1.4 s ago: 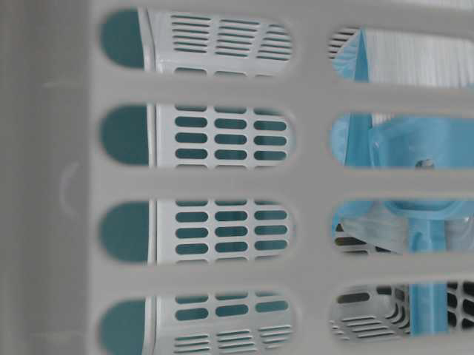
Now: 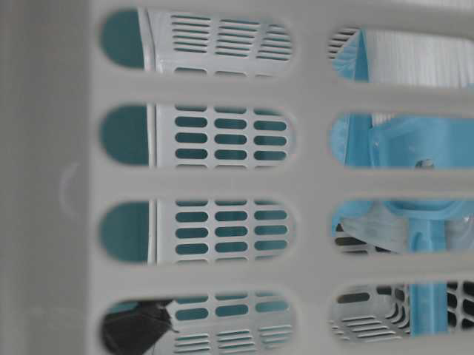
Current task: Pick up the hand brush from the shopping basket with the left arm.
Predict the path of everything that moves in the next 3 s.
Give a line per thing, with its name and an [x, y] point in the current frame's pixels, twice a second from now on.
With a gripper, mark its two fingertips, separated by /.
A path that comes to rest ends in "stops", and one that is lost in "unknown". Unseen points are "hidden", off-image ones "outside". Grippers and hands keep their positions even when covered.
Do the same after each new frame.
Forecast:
blue hand brush with white bristles: [425, 148] [425, 148] [425, 148] [425, 148] [425, 148] [417, 151] [221, 159]
black robot gripper: [170, 324]/[175, 297] [339, 320]/[337, 293] [454, 319]/[450, 293] [473, 320]/[473, 295] [473, 314]/[473, 293] [473, 311]/[473, 296] [321, 323]/[318, 307]

